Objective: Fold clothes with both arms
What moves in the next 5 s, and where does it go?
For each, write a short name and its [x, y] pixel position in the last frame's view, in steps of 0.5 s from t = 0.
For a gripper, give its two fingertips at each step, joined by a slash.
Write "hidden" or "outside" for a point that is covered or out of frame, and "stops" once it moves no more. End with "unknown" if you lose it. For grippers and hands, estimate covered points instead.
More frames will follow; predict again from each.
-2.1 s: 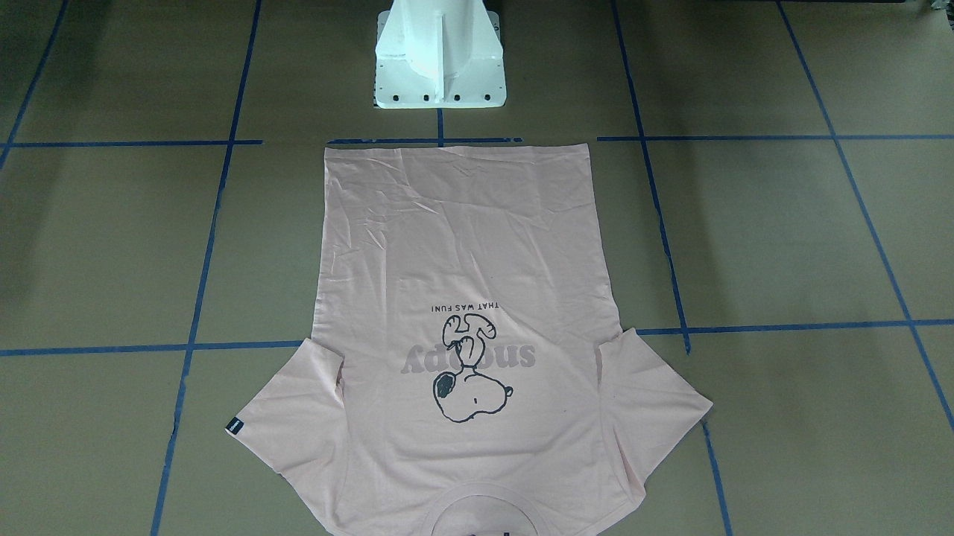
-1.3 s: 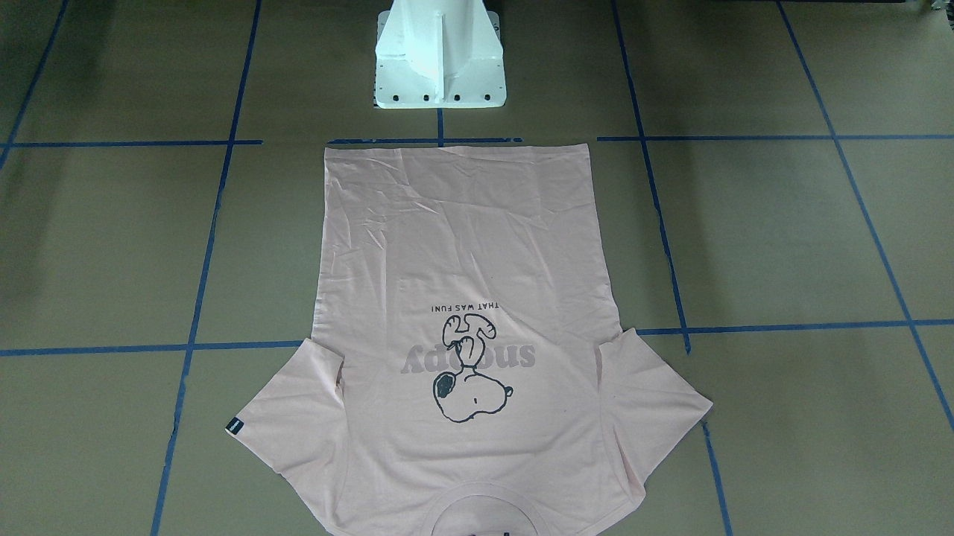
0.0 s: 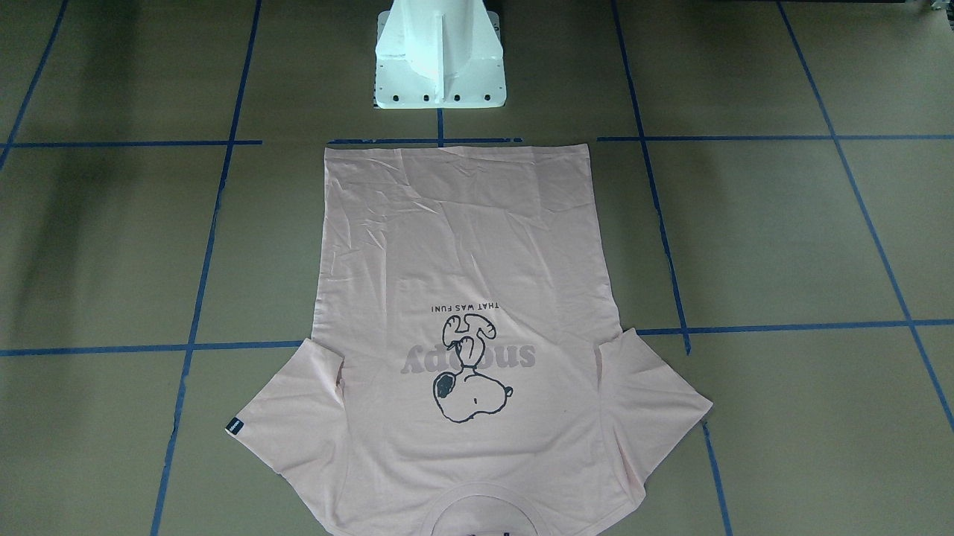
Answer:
robot's left gripper: outside outside/[929, 294] outside/[893, 293] outside/[884, 293] stops
robot's right gripper: outside [108, 398]/[36, 413] [222, 427]/[160, 432] [248, 429]/[208, 430] [248, 431]/[212, 432] [249, 431]/[214, 432] [253, 428]/[220, 429] [244, 429]/[234, 429] [263, 423]/[262, 423] [347, 408]/[345, 408] [385, 408]/[382, 408]

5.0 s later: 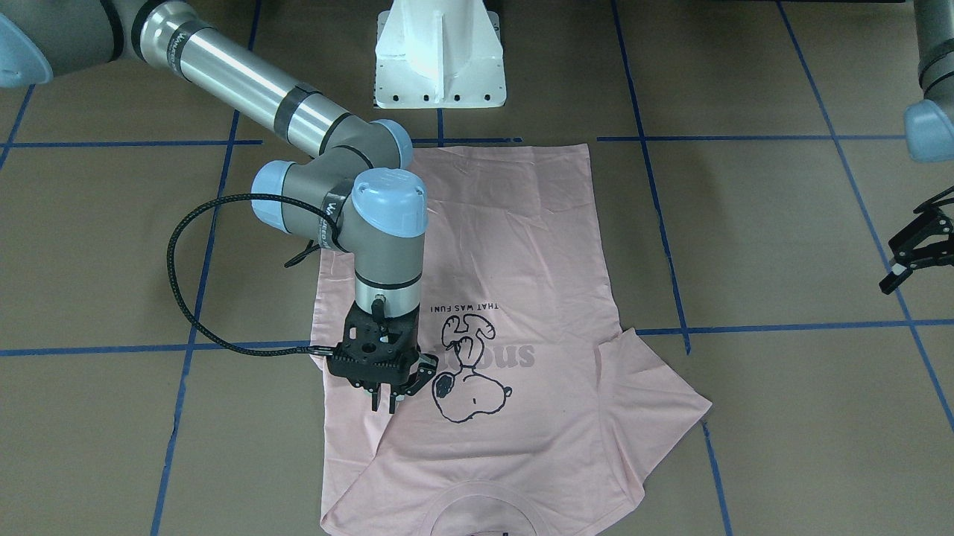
robot's left gripper: outside/[884, 293] [927, 337]/[858, 304] [828, 365]/[768, 347] [766, 403]/[716, 397] [737, 414]/[697, 412] [727, 413]/[693, 412] [712, 408]/[686, 406] [695, 406]/[695, 406] [672, 397]/[671, 397] [616, 387]/[615, 387] [589, 398]/[587, 398]
robot's right gripper: [387, 409]/[382, 408] [403, 415]/[347, 413] [269, 430]/[193, 445] [137, 404]/[58, 430] [127, 398]/[49, 424] stops

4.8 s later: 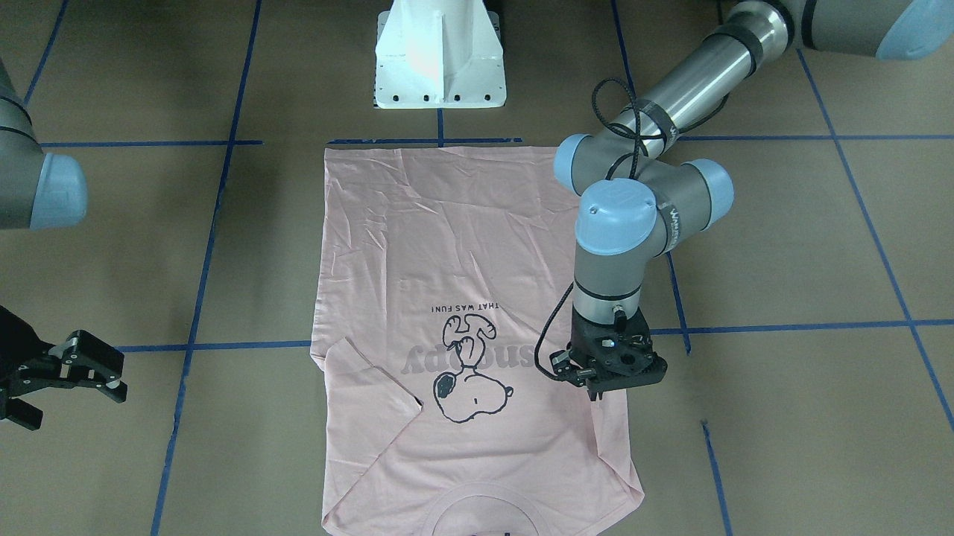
robot's left gripper: [595, 395]/[594, 395] [588, 391]/[568, 393] [601, 325]/[540, 319] [595, 244]/[539, 231] [590, 174]/[541, 165] [580, 151]/[549, 150] [587, 156]/[559, 157] [594, 157]/[566, 159] [587, 156]/[569, 157] [575, 155]/[574, 155] [569, 150]/[568, 150]
robot's right gripper: [122, 396]/[44, 421] [129, 394]/[51, 419] [176, 352]/[101, 374] [281, 221]/[222, 233] [336, 139]/[288, 143] [351, 120]/[305, 124] [350, 121]/[304, 125] [350, 121]/[305, 125] [350, 121]/[304, 125] [348, 126]/[303, 129] [341, 150]/[302, 148]

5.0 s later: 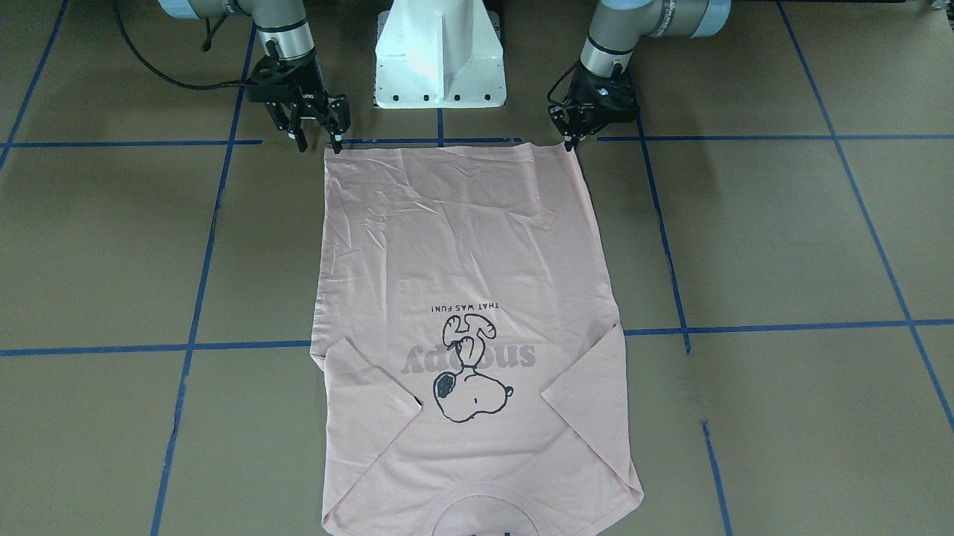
pink Snoopy T-shirt: [470, 351] [470, 351] [470, 351] [469, 351] [468, 351] [460, 318] [444, 254] [442, 254] [446, 272] [451, 293] [456, 314]
robot's left gripper: [569, 150]/[568, 150] [566, 150]/[565, 150] [566, 150]/[565, 150] [565, 150]/[565, 150] [564, 149]/[563, 149] [552, 132]/[551, 132] [543, 41]/[542, 41] [549, 50]/[548, 49] [573, 144]/[572, 144] [611, 228]/[610, 228] [623, 319]/[622, 319]
robot's right gripper: [341, 151]/[303, 149] [347, 155]/[317, 153] [347, 157]/[320, 155] [345, 159]/[321, 156] [336, 158]/[335, 158] [329, 141]/[328, 141] [286, 53]/[285, 53] [290, 54]/[289, 54] [300, 162]/[298, 162] [298, 264]/[297, 264] [313, 374]/[312, 374]

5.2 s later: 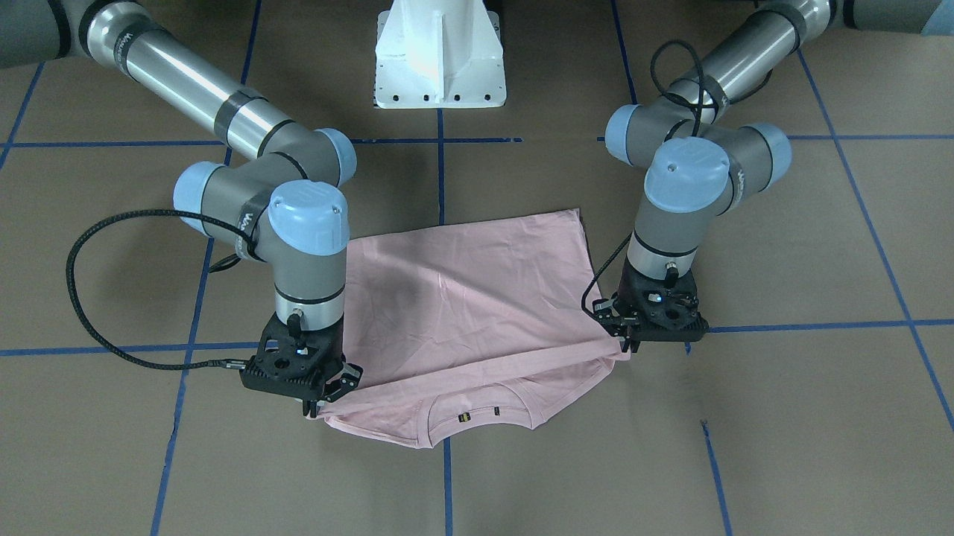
pink Snoopy T-shirt: [458, 322] [458, 322] [458, 322] [458, 322] [458, 322] [458, 322] [492, 326] [522, 340] [548, 362] [574, 384] [587, 396]
robot's left gripper: [629, 345]/[624, 345] [664, 362]/[617, 357] [657, 291]/[601, 280] [598, 232]/[556, 228] [581, 224]/[549, 222] [568, 220]/[564, 220] [619, 242]/[618, 242] [707, 346]/[706, 346] [742, 474]/[741, 474] [770, 493]/[743, 488] [802, 480]/[732, 462]
robot's right gripper: [313, 408]/[312, 407] [324, 429]/[277, 424] [325, 403]/[260, 403] [322, 397]/[256, 398] [321, 397]/[255, 398] [319, 397]/[254, 398] [321, 396]/[256, 397] [322, 396]/[257, 396] [322, 396]/[257, 397] [345, 393]/[281, 390] [442, 367]/[394, 358]

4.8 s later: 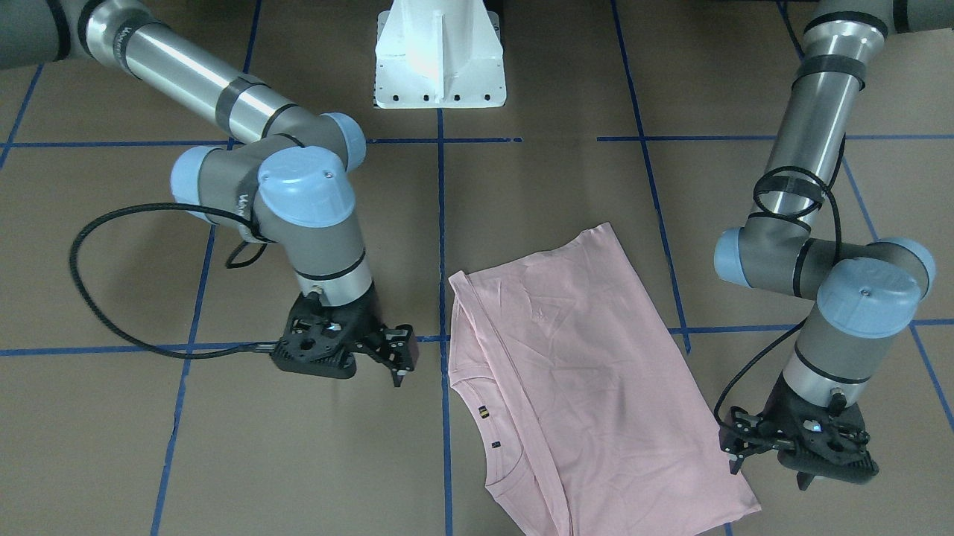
pink Snoopy T-shirt: [587, 396] [587, 396] [587, 396] [587, 396] [587, 396] [587, 396] [585, 395] [578, 392] [512, 349] [490, 322] [474, 297]
robot's left gripper: [791, 486]/[736, 472] [801, 478]/[732, 460] [800, 477]/[731, 459] [801, 472]/[731, 453] [800, 471]/[731, 453] [800, 471]/[731, 453] [799, 471]/[730, 453] [797, 471]/[728, 452] [795, 471]/[725, 452] [783, 468]/[714, 448] [696, 395]/[637, 381]
robot's right gripper: [397, 382]/[339, 374] [473, 348]/[433, 340] [490, 324]/[456, 317] [483, 321]/[457, 315] [481, 318]/[455, 312] [479, 317]/[453, 311] [466, 316]/[462, 315] [460, 305]/[459, 305] [404, 258]/[402, 257] [391, 189]/[389, 189] [394, 175]/[393, 175]

